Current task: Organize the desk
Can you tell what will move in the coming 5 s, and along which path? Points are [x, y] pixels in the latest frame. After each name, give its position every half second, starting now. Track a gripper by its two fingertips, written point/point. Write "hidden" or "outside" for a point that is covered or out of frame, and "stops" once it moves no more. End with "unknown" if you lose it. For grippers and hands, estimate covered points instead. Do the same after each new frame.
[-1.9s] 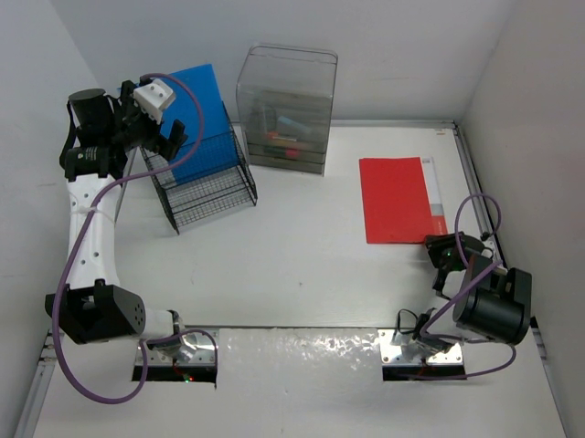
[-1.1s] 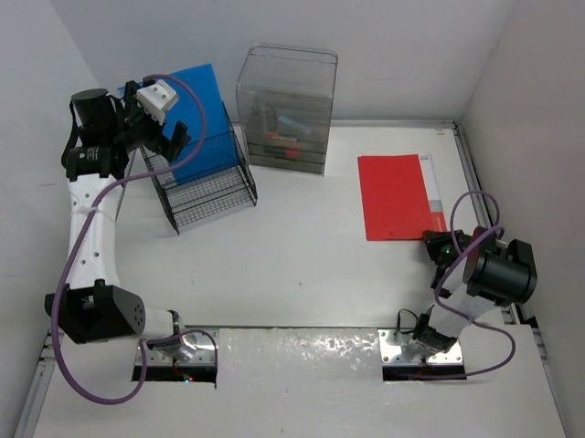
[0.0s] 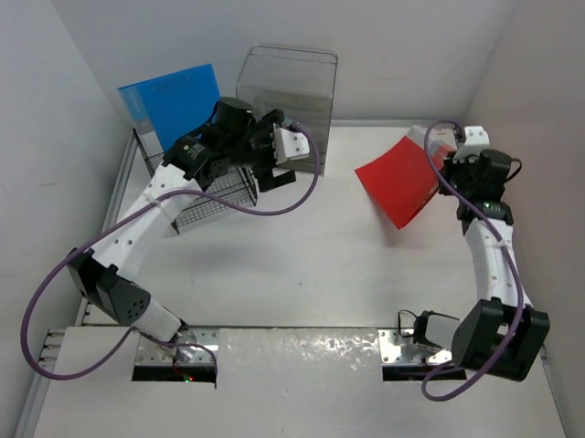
red folder: [407, 176] [389, 167] [388, 179] [388, 186] [382, 180] [386, 150] [285, 48] [187, 51] [158, 76] [189, 98] [191, 104]
robot's left gripper: [282, 140]/[289, 177] [313, 126]/[317, 164] [373, 130]/[369, 169] [396, 141]/[388, 176] [394, 174]/[393, 177] [388, 144]/[388, 147] [226, 23]/[230, 27] [136, 20]/[140, 23] [116, 58]/[119, 59] [156, 69]/[158, 72] [157, 71]/[160, 73]
robot's right gripper: [438, 172]/[438, 172] [418, 174]/[418, 174] [411, 179]/[411, 179] [408, 180]/[408, 180] [409, 178]/[409, 178] [475, 143]/[519, 141] [452, 149]/[488, 147] [409, 145]/[437, 139] [402, 147]/[428, 140] [399, 150]/[424, 144] [399, 151]/[424, 144]

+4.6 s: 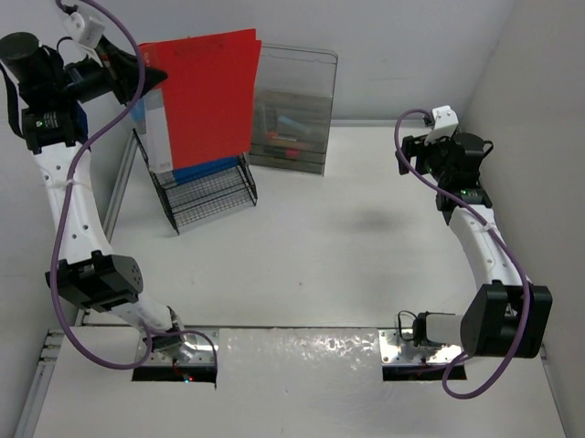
red folder: [197, 100] [189, 105] [195, 120] [196, 114] [199, 122] [199, 124] [198, 120] [197, 119] [197, 120] [202, 121] [202, 124]
robot's left gripper: [159, 69]/[161, 71] [159, 74]/[161, 76] [168, 91]/[170, 93] [169, 82]/[170, 85] [168, 93]/[170, 95] [172, 90]/[174, 93] [173, 81]/[175, 84] [169, 80]/[170, 81] [165, 78]/[165, 79] [176, 75]/[177, 76] [180, 85]/[184, 92]
robot's right gripper: [399, 151]/[424, 144] [399, 151]/[424, 145] [396, 151]/[421, 146] [393, 149]/[418, 144] [393, 152]/[417, 147] [392, 151]/[416, 146] [392, 154]/[417, 149] [391, 159]/[415, 153] [392, 160]/[415, 153] [389, 162]/[413, 155] [385, 166]/[409, 157]

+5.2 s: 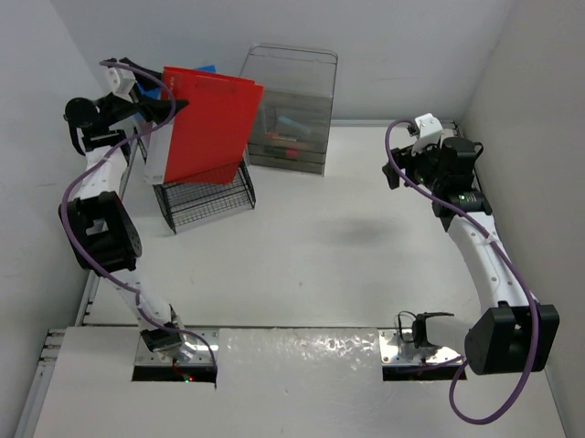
robot's left gripper: [177, 79]/[187, 99] [179, 49]/[196, 78] [176, 49]/[198, 75] [164, 41]/[192, 67] [128, 37]/[164, 58] [132, 72]/[166, 88] [144, 79]/[174, 96] [162, 84]/[177, 93] [177, 90]/[180, 92] [178, 92]/[181, 95] [177, 83]/[181, 86]
robot's right gripper: [385, 166]/[409, 157] [384, 170]/[408, 160] [385, 170]/[409, 159] [317, 150]/[336, 134] [255, 115]/[266, 105] [234, 121]/[245, 113] [229, 134]/[241, 127] [230, 137]/[239, 131] [238, 134]/[239, 133] [239, 131]/[239, 131] [241, 118]/[241, 118]

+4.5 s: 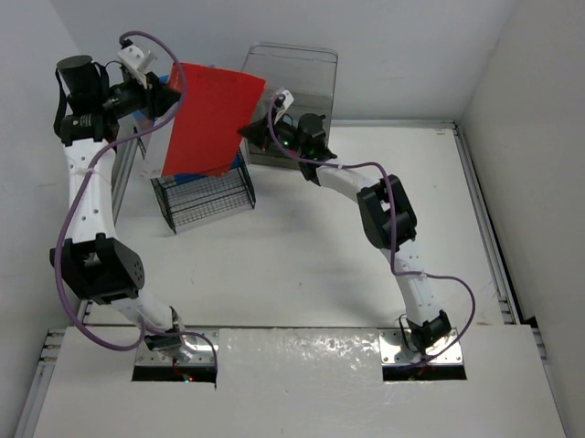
red folder: [202, 120] [203, 119] [203, 118] [199, 121] [196, 126] [199, 133] [197, 136] [196, 137] [198, 135] [197, 138] [196, 139]
robot's left gripper: [178, 91]/[181, 94] [178, 84]/[181, 87] [177, 96]/[180, 99] [169, 100]/[172, 102] [166, 122]/[169, 124] [158, 134]/[173, 146] [150, 122]/[169, 135] [148, 121]/[167, 133] [159, 124]/[161, 125] [161, 118]/[164, 121] [144, 105]/[163, 115]
robot's right gripper: [239, 129]/[239, 129] [242, 119]/[242, 119] [240, 124]/[240, 124] [236, 122]/[236, 122] [234, 130]/[234, 130] [228, 130]/[230, 127] [227, 127]/[228, 126] [229, 126]/[229, 126] [228, 127]/[228, 127] [231, 134]/[231, 134] [235, 159]/[245, 147]

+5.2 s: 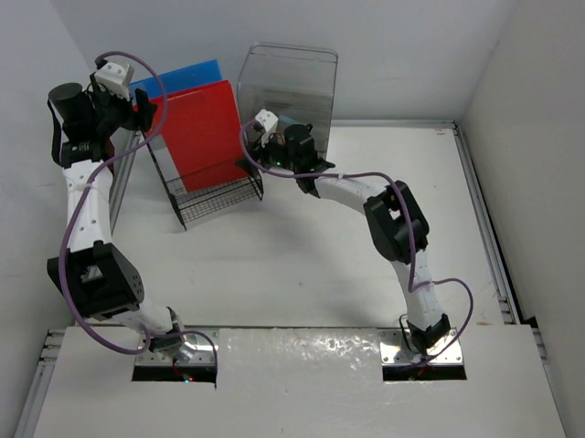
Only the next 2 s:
robot's left gripper: [133, 96]/[155, 105] [126, 95]/[155, 104] [71, 67]/[114, 67] [92, 148]/[130, 142] [121, 212]/[155, 207]
robot's right gripper: [238, 160]/[249, 147] [247, 176]/[260, 160] [319, 157]/[345, 150] [398, 164]/[429, 172] [419, 178]/[450, 192]

